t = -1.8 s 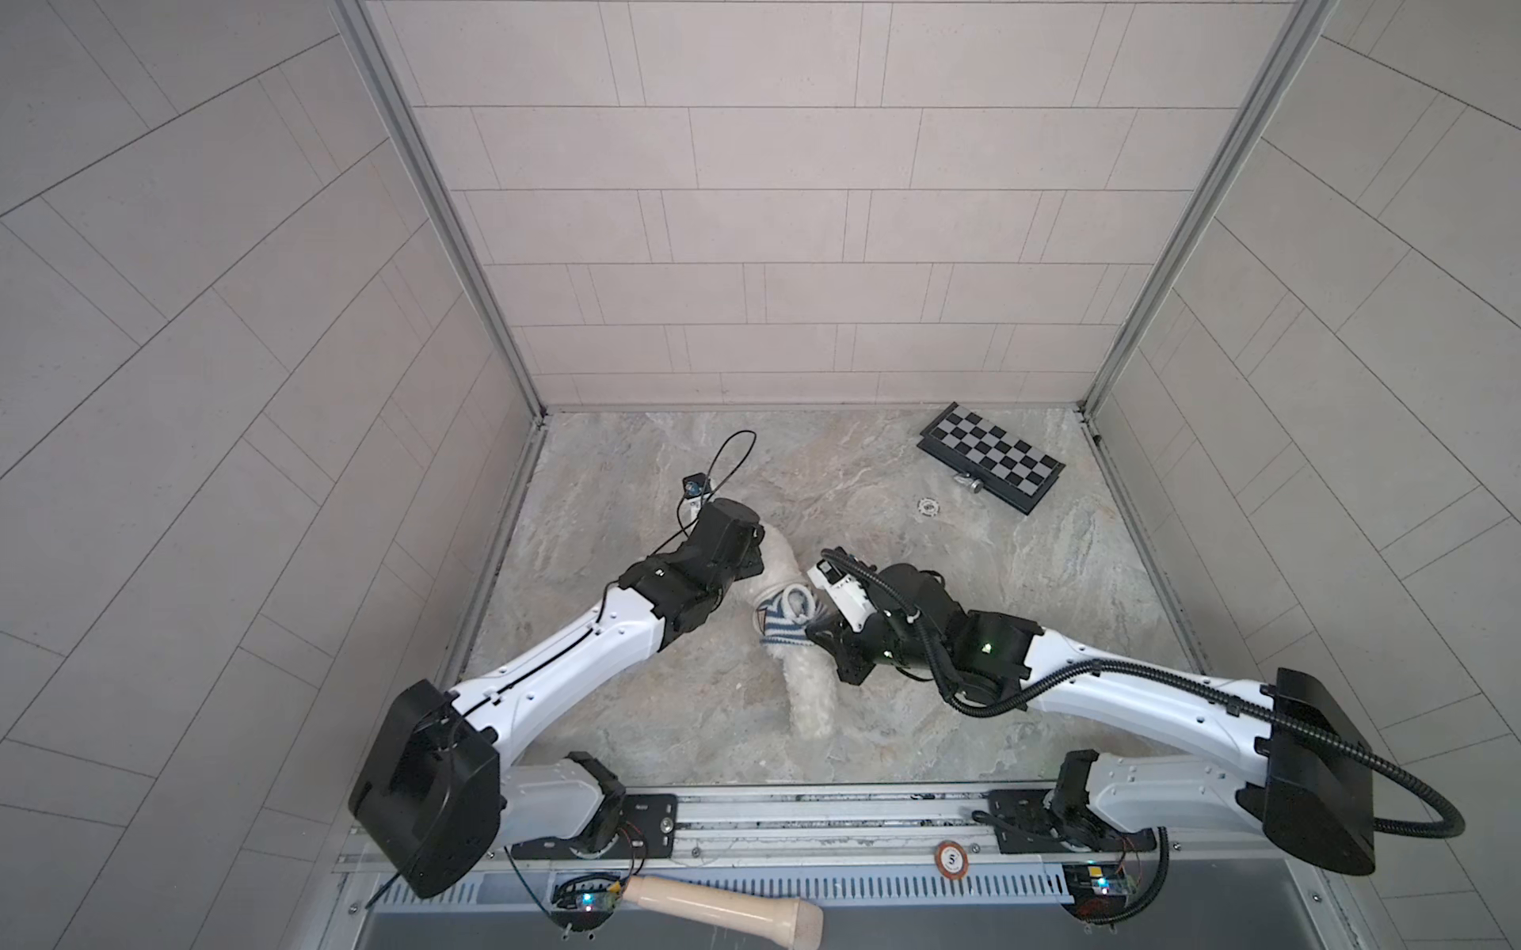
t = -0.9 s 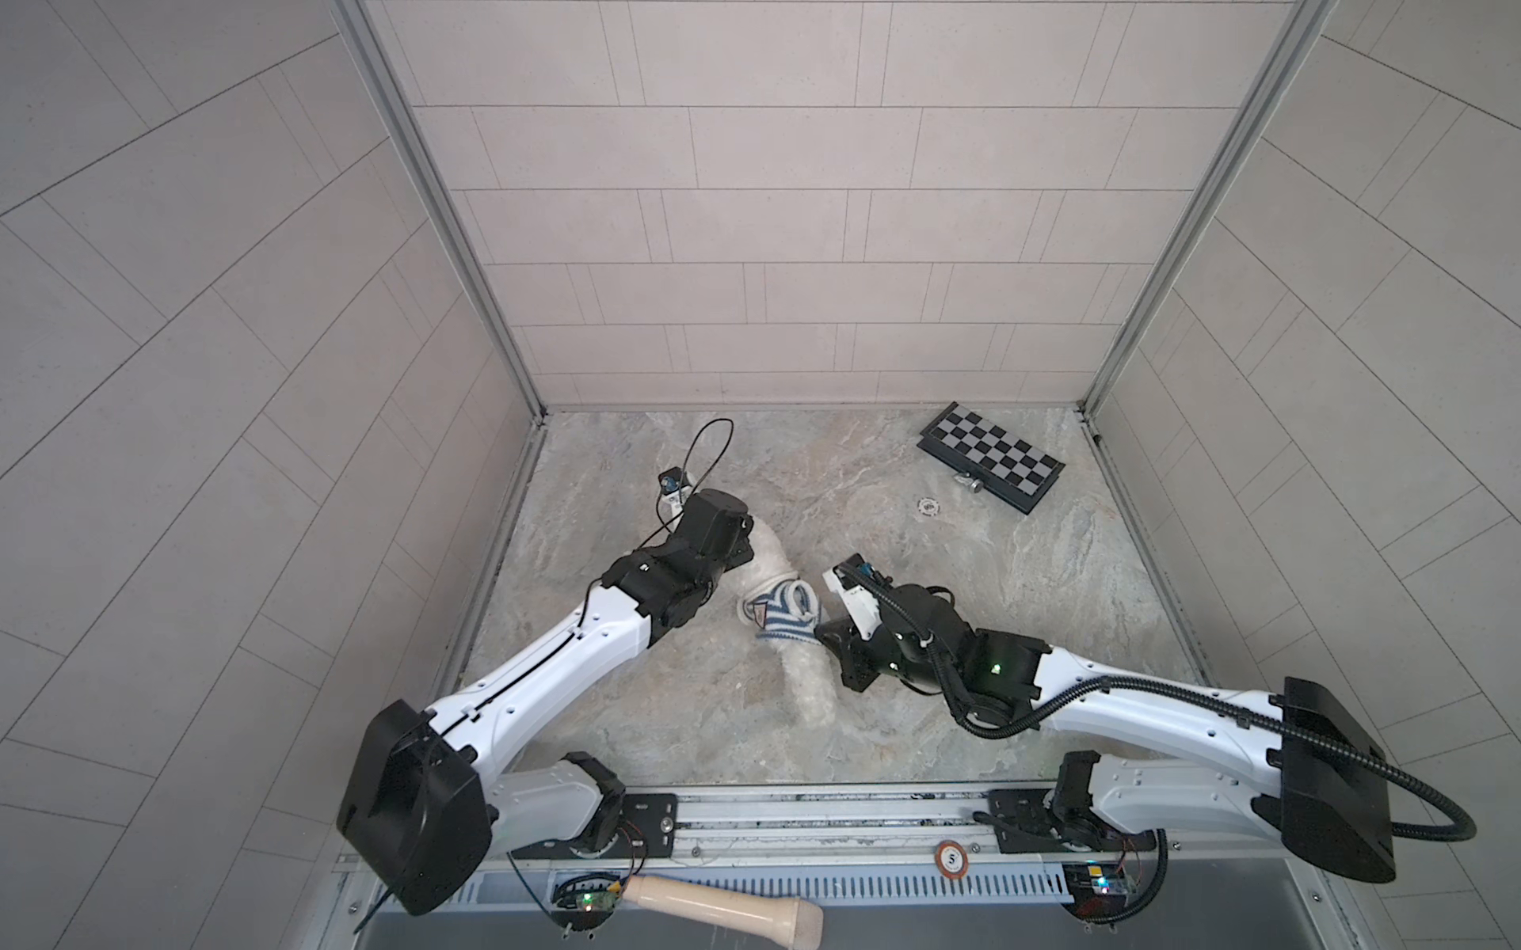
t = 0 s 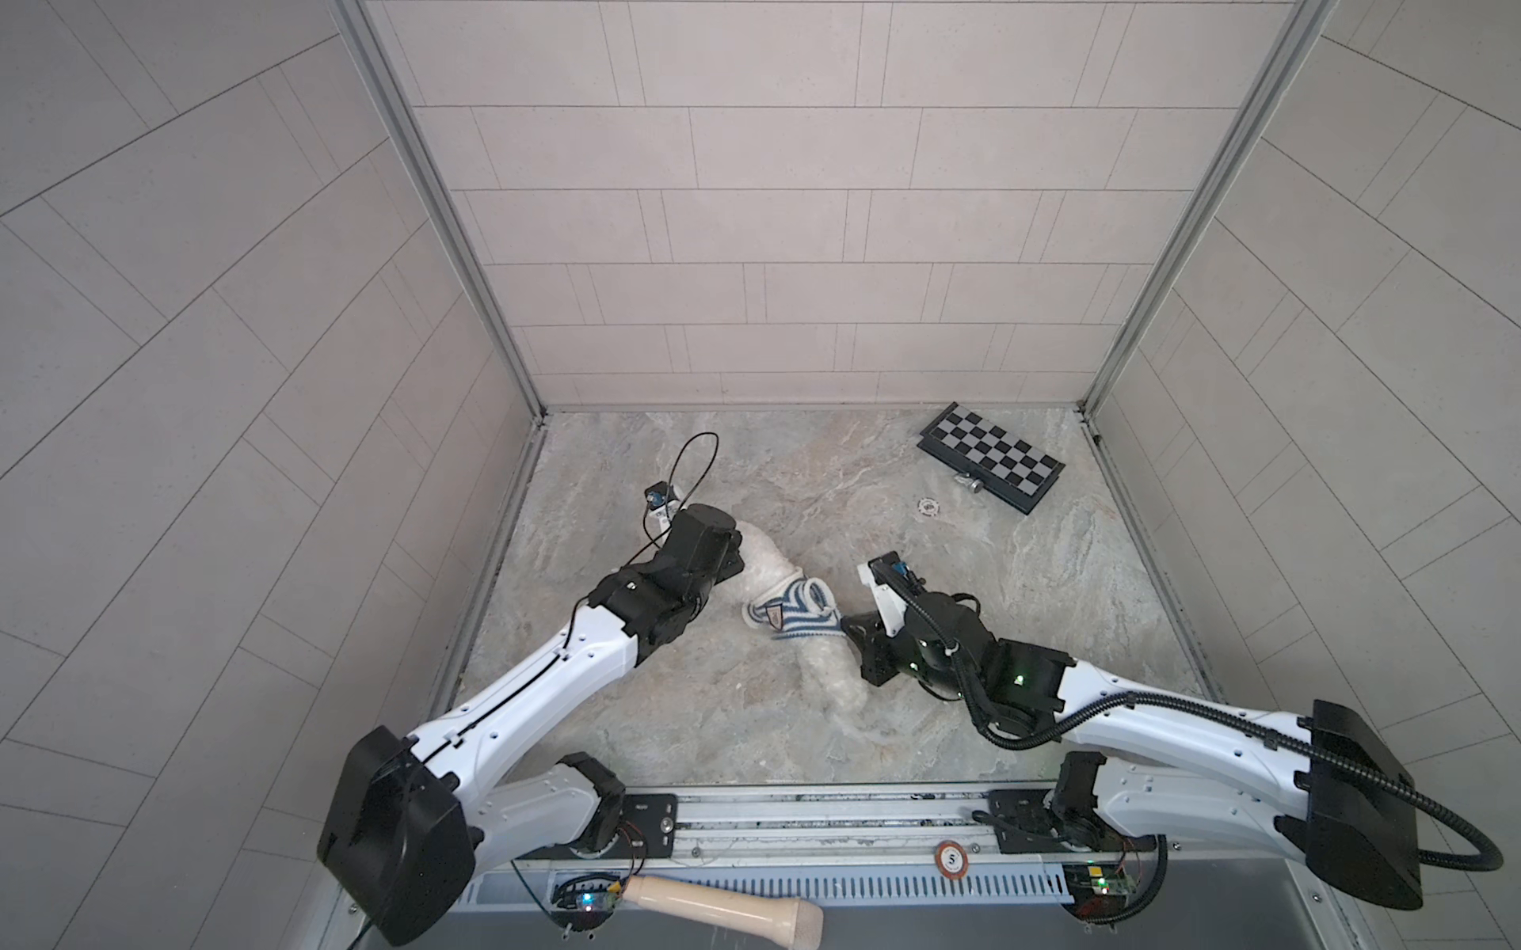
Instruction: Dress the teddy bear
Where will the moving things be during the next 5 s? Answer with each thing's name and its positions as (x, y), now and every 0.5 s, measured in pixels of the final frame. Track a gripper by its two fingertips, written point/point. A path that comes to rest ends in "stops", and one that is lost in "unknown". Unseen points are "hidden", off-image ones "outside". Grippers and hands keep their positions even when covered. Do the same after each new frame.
white teddy bear: (789, 606) (791, 601) (790, 597) (792, 602) (798, 605) (799, 608) (799, 608) (803, 603) (815, 598) (820, 582) (813, 549)
blue and white striped sweater: (794, 610) (794, 601) (792, 599) (795, 602) (804, 607) (808, 610) (806, 610) (810, 610) (818, 613) (825, 613) (820, 591)
left gripper: (734, 556)/(739, 563) (739, 548)/(744, 555) (739, 544)/(744, 551) (740, 545)/(745, 552) (745, 548)/(750, 555) (746, 549)/(751, 556) (749, 549)/(753, 556) (753, 541)/(758, 549) (777, 518)/(780, 527) (795, 507)/(796, 515) (799, 506)/(799, 511)
right gripper: (841, 620)/(841, 627) (839, 608)/(839, 615) (836, 607)/(836, 614) (843, 614)/(843, 621) (854, 619)/(854, 626) (858, 622)/(858, 629) (856, 627)/(856, 634) (858, 627)/(858, 632) (853, 634)/(853, 641) (850, 638)/(846, 647) (898, 636)/(884, 655)

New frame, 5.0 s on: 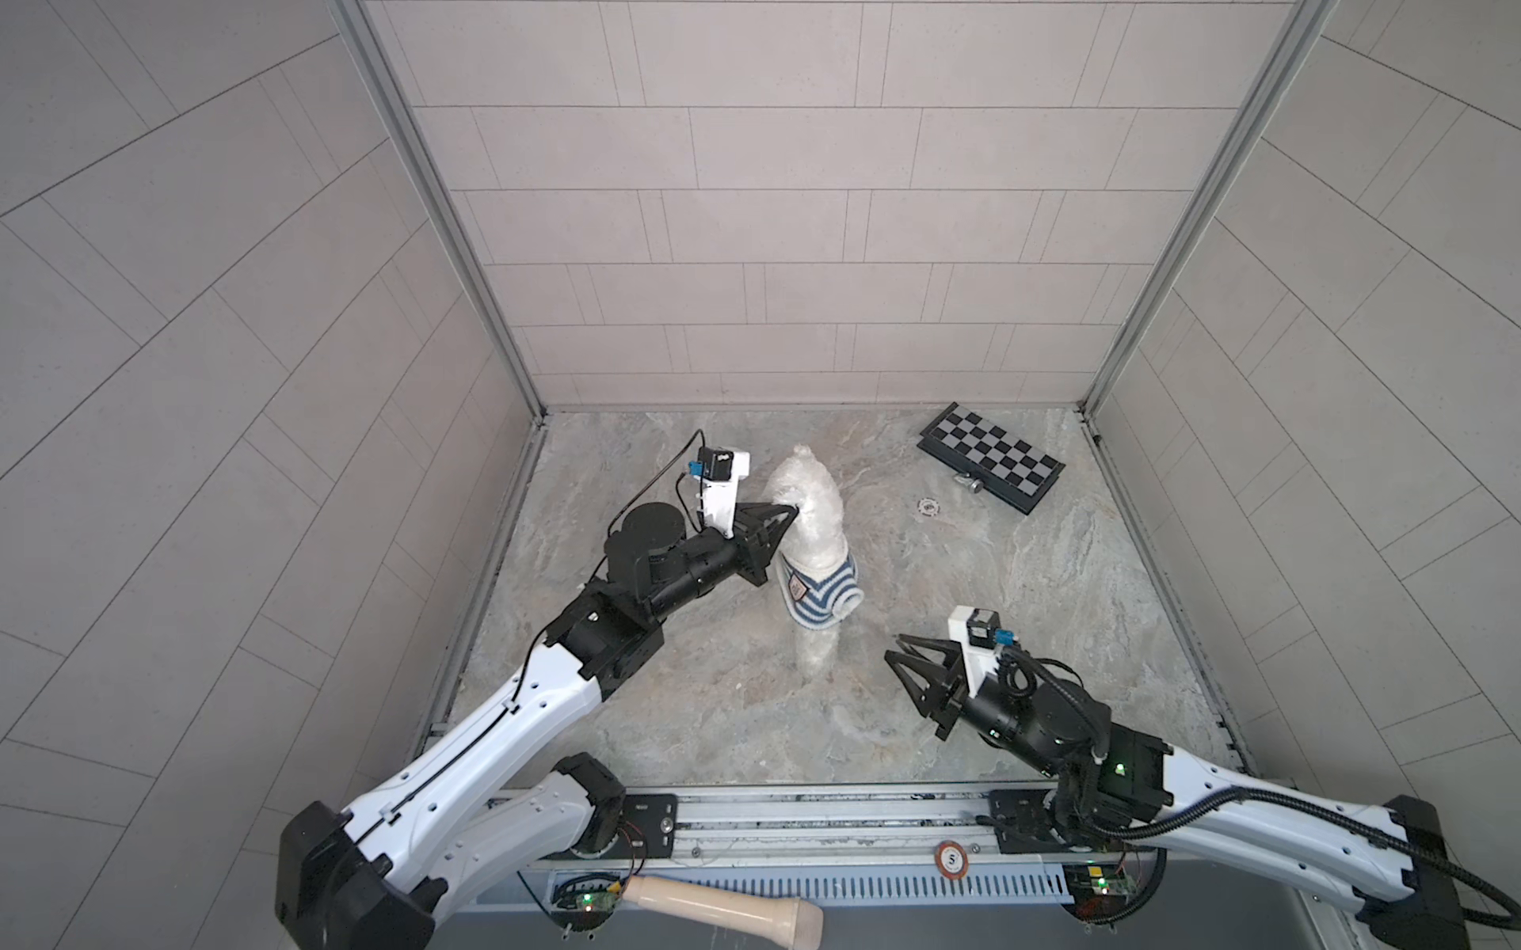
white teddy bear: (813, 549) (822, 569) (827, 582) (829, 584) (827, 584) (822, 584) (822, 582) (809, 583) (794, 586) (794, 585) (782, 598)
blue and white striped sweater: (820, 591) (826, 617) (829, 629) (832, 632) (827, 632) (820, 629) (829, 625) (818, 620) (804, 618) (807, 608) (787, 615)
left gripper: (799, 506)/(799, 511) (807, 521)/(807, 527) (813, 530)/(813, 537) (818, 530)/(818, 537) (820, 532)/(820, 537) (822, 530)/(822, 534) (803, 518)/(803, 525) (772, 514)/(772, 522) (755, 513)/(755, 520) (764, 525)/(766, 534) (759, 544)/(762, 554)
right gripper: (898, 636)/(884, 655) (883, 614)/(875, 627) (870, 603)/(865, 613) (879, 603)/(875, 610) (870, 608)/(865, 617) (863, 610)/(860, 617) (875, 620)/(872, 627) (870, 627)/(868, 635) (857, 626)/(855, 635) (878, 609)/(863, 630) (848, 600)/(829, 624)

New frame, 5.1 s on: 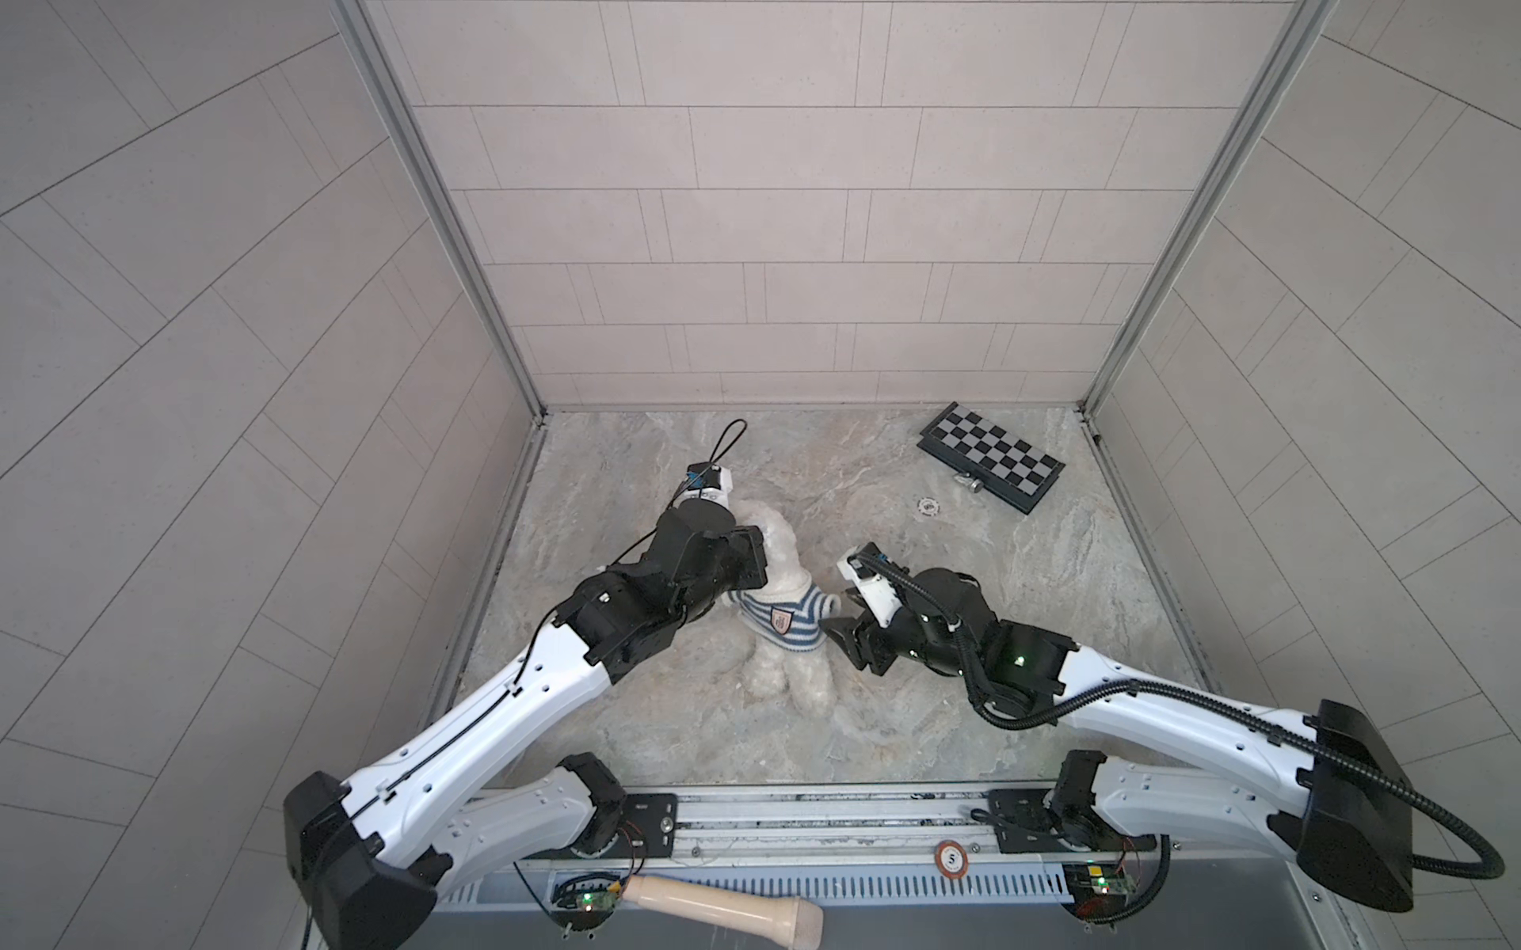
white teddy bear: (780, 601) (780, 601) (780, 598) (785, 597) (796, 589) (820, 587) (825, 589) (827, 589) (837, 589) (860, 587) (870, 589)
blue and white striped sweater: (782, 617) (780, 617) (780, 615) (783, 608) (796, 598) (813, 584) (822, 579) (830, 574) (839, 570) (856, 572) (860, 577)
left gripper: (758, 549)/(760, 558) (768, 558)/(770, 568) (775, 556)/(777, 565) (776, 548)/(777, 561) (763, 527)/(760, 556) (756, 572)/(753, 584) (796, 584)/(794, 598) (796, 570)/(796, 579) (803, 551)/(803, 558) (834, 579)/(834, 587) (839, 596)/(839, 603)
right gripper: (839, 598)/(820, 622) (799, 608)/(789, 625) (794, 606)/(787, 620) (796, 604)/(793, 611) (820, 598)/(818, 606) (841, 594)/(839, 601) (848, 594)/(846, 601) (854, 590)/(854, 597) (867, 591)/(867, 598) (884, 579)/(884, 589) (879, 594)/(872, 606)

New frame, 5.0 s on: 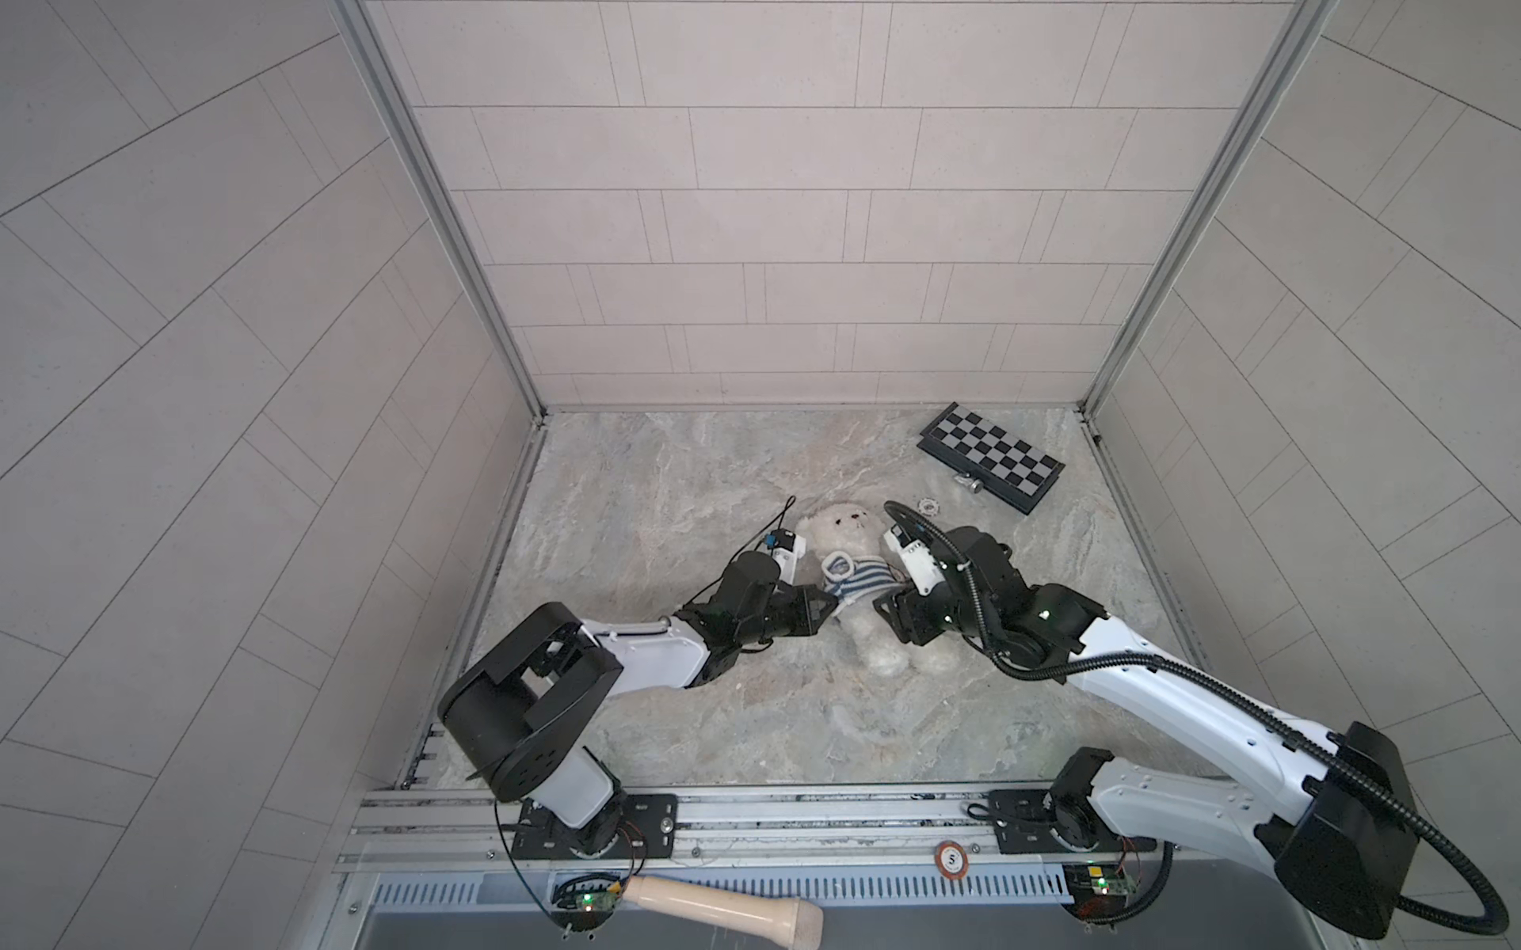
left gripper: (839, 596)/(839, 603) (844, 608)/(844, 615) (839, 611)/(839, 618) (840, 614)/(840, 622) (849, 613)/(848, 621) (857, 611)/(856, 620) (859, 608)/(857, 617) (850, 612)/(848, 621) (836, 627)/(834, 634) stops
right gripper: (879, 594)/(872, 606) (870, 632)/(863, 644) (872, 631)/(867, 643) (879, 630)/(873, 641) (877, 630)/(870, 641) (876, 631)/(867, 641) (873, 631)/(864, 641) (866, 615)/(860, 624) (855, 556)/(851, 563) (824, 555)/(822, 564) (825, 551)/(824, 561)

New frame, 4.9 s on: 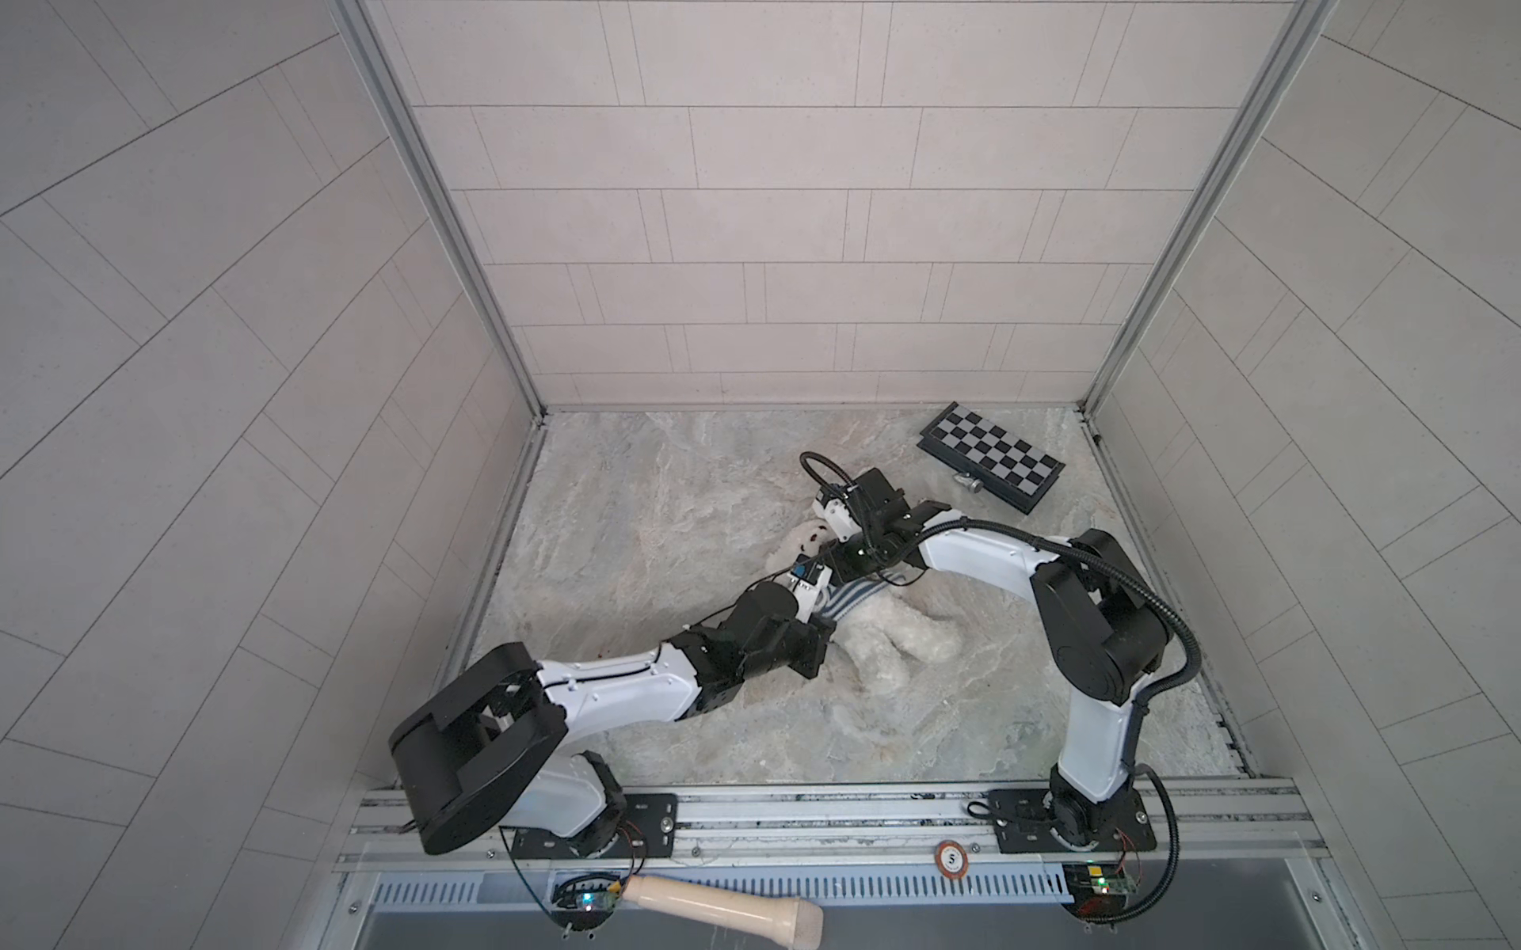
white teddy bear: (872, 606) (872, 606) (875, 577) (877, 560) (870, 556) (874, 530) (879, 522) (882, 522) (890, 522) (884, 533) (885, 537)
left gripper: (832, 622)/(832, 629) (820, 625)/(820, 632) (829, 629)/(829, 636) (829, 627)/(829, 634) (813, 617)/(837, 639) (795, 578)/(809, 594) (822, 569)/(824, 576) (827, 566)/(829, 573) (815, 574)/(818, 579) (819, 593)/(821, 598) (837, 600)/(838, 608)
right gripper: (820, 551)/(820, 560) (844, 551)/(841, 563) (858, 527)/(853, 534) (865, 515)/(860, 522) (870, 527)/(863, 532) (882, 516)/(875, 523) (894, 520)/(886, 525) (896, 519)/(889, 523) (905, 513)/(897, 517) (891, 511)/(883, 515) (889, 511)/(880, 516)

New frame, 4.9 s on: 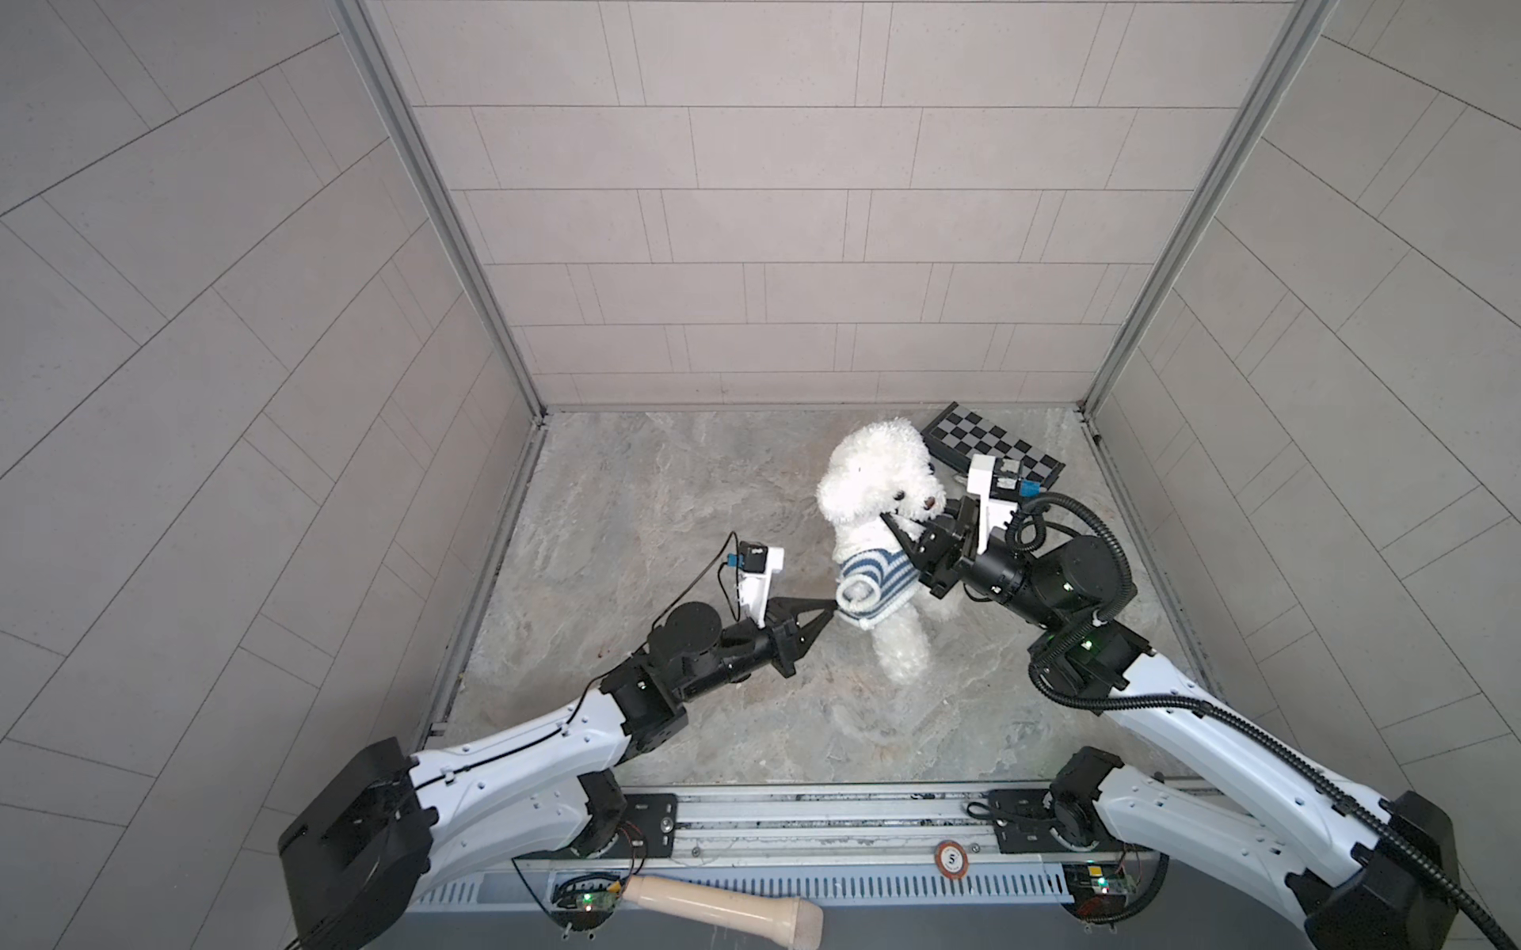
white teddy bear: (884, 537) (887, 538) (887, 540) (889, 539) (893, 535) (900, 534) (903, 534) (903, 534) (905, 529) (904, 526) (884, 572)
left gripper: (837, 601)/(837, 608) (841, 598)/(843, 608) (846, 604)/(852, 617) (832, 600)/(842, 615) (834, 589)/(842, 601) (858, 592)/(859, 599) (871, 586)/(871, 593) (878, 579)/(878, 588) (881, 565)/(881, 575) (877, 556)/(877, 565) (848, 590)/(849, 602)
right gripper: (889, 511)/(879, 515) (892, 512)/(882, 517) (892, 516)/(883, 520) (899, 528)/(890, 532) (908, 536)/(901, 541) (914, 531)/(907, 536) (915, 530)/(908, 534) (915, 530)/(908, 534) (917, 526)/(908, 531) (916, 522)/(906, 526) (872, 539)/(864, 545)

